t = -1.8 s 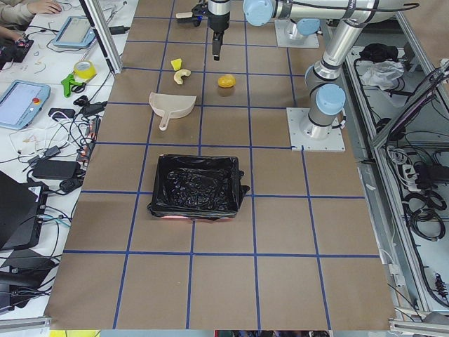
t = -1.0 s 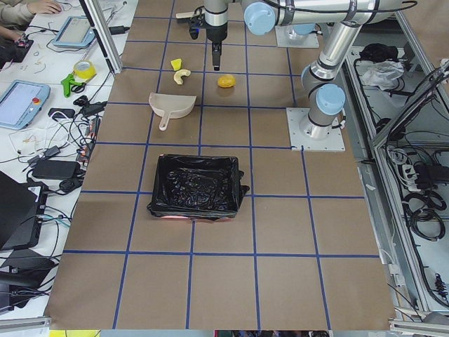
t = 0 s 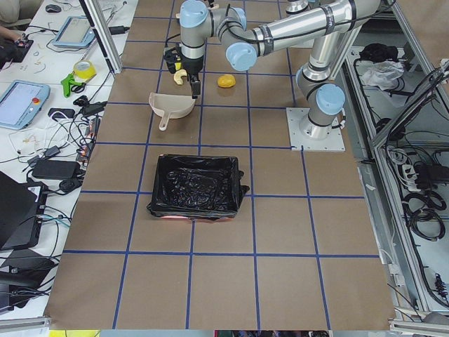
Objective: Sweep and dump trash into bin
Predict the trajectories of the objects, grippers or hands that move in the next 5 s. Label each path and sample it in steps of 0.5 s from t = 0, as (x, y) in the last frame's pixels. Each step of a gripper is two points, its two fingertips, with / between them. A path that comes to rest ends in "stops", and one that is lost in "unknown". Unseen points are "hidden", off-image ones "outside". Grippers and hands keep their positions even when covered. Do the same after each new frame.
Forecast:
beige hand brush with black bristles: (194, 16) (194, 15) (194, 15) (194, 15) (193, 13) (193, 17) (193, 28) (194, 40) (194, 55) (192, 66) (190, 73)
pale curved croissant: (181, 76) hidden hidden (181, 76) (181, 76) (181, 76) (181, 76) (181, 76) (181, 78) (180, 81) (179, 85)
robot's left gripper: (195, 98)/(190, 82) (196, 106)/(181, 94) (189, 115)/(170, 110) (178, 118)/(160, 116) (174, 118)/(155, 116) (173, 119)/(154, 118) (175, 119)/(158, 118) (171, 120)/(164, 120) stops
robot's right gripper: (211, 8)/(206, 1) (215, 14)/(210, 8) (214, 14)/(211, 10) (213, 13)/(211, 10) (211, 11)/(210, 9) (209, 13)/(209, 10) (211, 28)/(211, 25) (215, 45)/(215, 42) (212, 60)/(213, 56) (210, 69)/(210, 66) (211, 75)/(211, 72)

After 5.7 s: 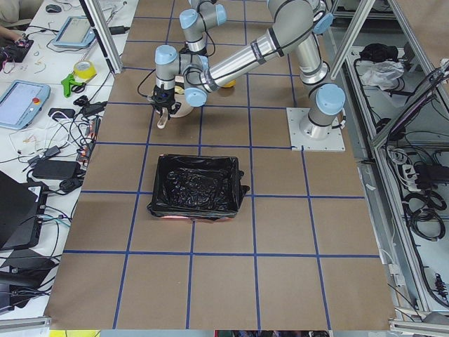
beige dustpan: (173, 106) (173, 106) (174, 106) (181, 105) (188, 104) (198, 104) (212, 105) (217, 105) stops
beige hand brush with black bristles: (186, 81) (186, 85) (188, 88) (205, 74) (222, 60) (236, 53) (243, 59) (241, 65) (235, 73) (229, 81) (223, 81)
pale curved croissant: (177, 91) (175, 98) (174, 105) (182, 103) (189, 102) (198, 101) (212, 103) (217, 103) stops
robot's left gripper: (169, 119)/(162, 118) (169, 119)/(162, 118) (169, 119)/(162, 118) (168, 118)/(162, 117) (173, 115)/(167, 114) (194, 116)/(188, 114) (211, 117)/(205, 116) (217, 117)/(211, 117) stops
robot's right gripper: (207, 84)/(208, 81) (208, 90)/(208, 87) (207, 88)/(208, 86) (214, 67)/(214, 63) (236, 49)/(236, 46) (259, 50)/(260, 47) (265, 58)/(266, 55) (267, 70)/(268, 66) (263, 78)/(265, 74) (256, 85)/(257, 81) (248, 90)/(249, 87)

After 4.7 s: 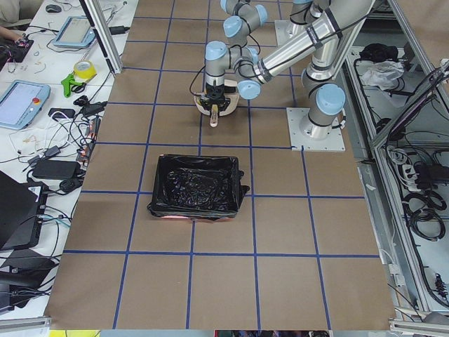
beige dustpan: (217, 105) (216, 105) (216, 105) (213, 103) (203, 95) (199, 100) (194, 108) (190, 116) (198, 139) (203, 162) (204, 186)
beige hand brush with black bristles: (226, 84) (221, 78) (217, 73) (211, 60) (201, 28) (198, 20) (198, 16) stops
yellow sponge piece: hidden hidden hidden hidden hidden hidden hidden (175, 119) (183, 137) (188, 158) (191, 179)
pale curved croissant: (217, 103) (217, 103) (216, 103) (214, 101) (205, 93) hidden hidden hidden hidden hidden (210, 187)
orange-yellow bread roll: hidden hidden hidden (201, 92) (190, 83) (184, 89) (178, 97) (173, 105) (180, 126) (184, 148) (186, 168)
robot's left gripper: (218, 117)/(211, 117) (218, 117)/(211, 117) (217, 117)/(211, 116) (216, 117)/(210, 116) (205, 109)/(198, 109) (195, 109)/(187, 109) (188, 121)/(181, 121) (191, 141)/(182, 140) (196, 165)/(187, 163) (201, 188)/(192, 186) (197, 210)/(188, 206)
robot's right gripper: (253, 87)/(254, 84) (246, 91)/(247, 88) (244, 84)/(244, 81) (237, 59)/(237, 56) (223, 28)/(223, 25) (214, 7)/(215, 4) (212, 6)/(212, 3) (214, 11)/(214, 8) stops

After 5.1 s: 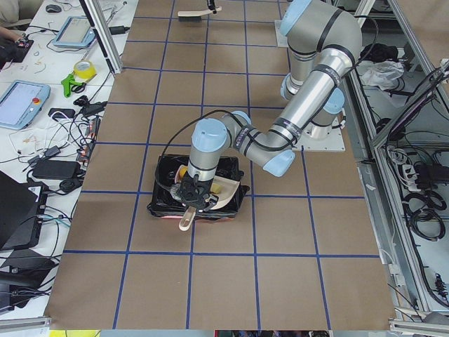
beige dustpan: (205, 191) (201, 193) (197, 194) (192, 200) (187, 199) (176, 188) (169, 176) (164, 165) (159, 153) (169, 134) (178, 114)
yellow sponge piece: (192, 184) (192, 186) (192, 187) (188, 187) (186, 183) (182, 176) (181, 181) (183, 191) (184, 201) stops
pale curved croissant: (210, 187) (207, 184) (204, 180) (210, 172) (205, 178) stops
orange-yellow bread roll: (187, 173) hidden hidden hidden hidden hidden hidden hidden (177, 173) stops
robot's left gripper: (196, 214)/(188, 210) (185, 211)/(176, 207) (176, 202)/(168, 197) (168, 202)/(160, 196) (162, 197)/(156, 191) (150, 177)/(145, 171) (136, 165)/(132, 160) (131, 149)/(128, 145) (132, 134)/(129, 129) (144, 112)/(139, 107) (162, 106)/(155, 102)
robot's right gripper: (215, 14)/(214, 11) (214, 15)/(214, 11) (212, 13)/(212, 7) outside outside outside outside stops

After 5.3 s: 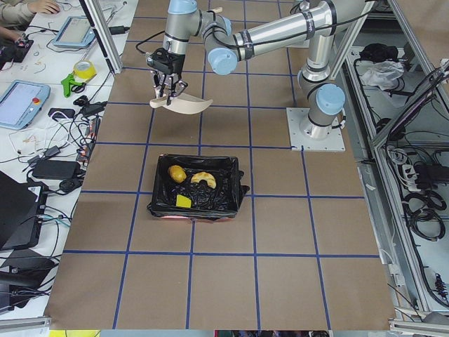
beige dustpan: (183, 104) (182, 101) (181, 99) (180, 99) (178, 101) (176, 104) (175, 106) stops
robot's left gripper: (168, 105)/(161, 102) (175, 109)/(167, 107) (174, 109)/(167, 108) (173, 110)/(167, 109) (171, 113)/(164, 112) (169, 114)/(163, 113) (168, 118)/(161, 117) (168, 120)/(161, 119) (168, 120)/(162, 119) (171, 118)/(157, 115) (170, 108)/(153, 101)

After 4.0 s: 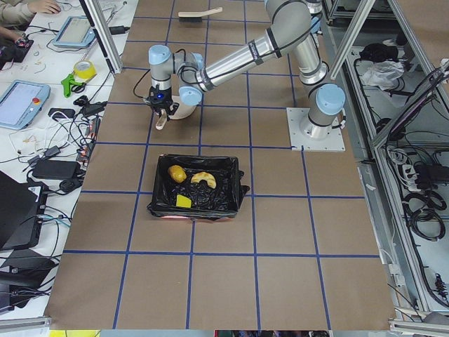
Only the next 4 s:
robot's left gripper: (168, 120)/(161, 119) (171, 118)/(157, 115) (170, 107)/(153, 100) (178, 100)/(163, 89) (186, 94)/(176, 81) (189, 83)/(183, 68) (199, 75)/(196, 60) (208, 72)/(204, 58) (210, 66)/(207, 51)

